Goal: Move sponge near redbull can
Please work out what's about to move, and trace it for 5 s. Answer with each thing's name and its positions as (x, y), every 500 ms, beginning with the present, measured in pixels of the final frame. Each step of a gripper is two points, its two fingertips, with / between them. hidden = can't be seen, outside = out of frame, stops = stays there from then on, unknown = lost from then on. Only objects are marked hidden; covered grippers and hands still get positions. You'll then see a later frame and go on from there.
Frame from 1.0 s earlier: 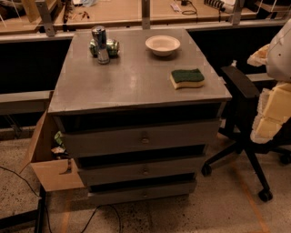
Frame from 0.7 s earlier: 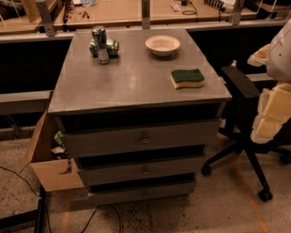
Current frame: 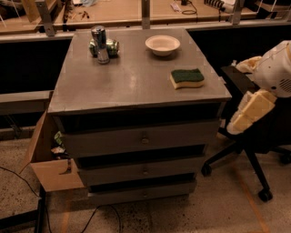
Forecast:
green and yellow sponge: (187, 79) (187, 79) (187, 79) (187, 79) (187, 79) (187, 79) (187, 79) (182, 74) (163, 66) (145, 64) (130, 65)
white robot gripper with yellow fingers: (232, 130)/(237, 67) (211, 123)/(230, 72) (199, 110)/(227, 68) (197, 105)/(227, 65) (187, 87)/(224, 56) (178, 82)/(215, 62) (176, 84)/(208, 68) (171, 80)/(185, 69) (153, 74)/(165, 61) (136, 72)/(147, 59) (121, 72)/(132, 60)

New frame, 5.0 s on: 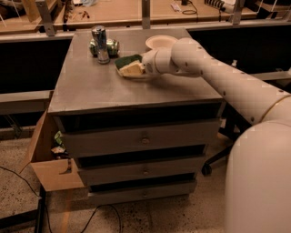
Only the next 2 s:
green and yellow sponge: (130, 65) (126, 63) (121, 61) (119, 61) (120, 64)
white robot gripper with yellow fingers: (121, 72)/(132, 60) (116, 70)/(128, 58) (112, 68)/(124, 56) (109, 68)/(125, 55) (109, 71)/(138, 54)

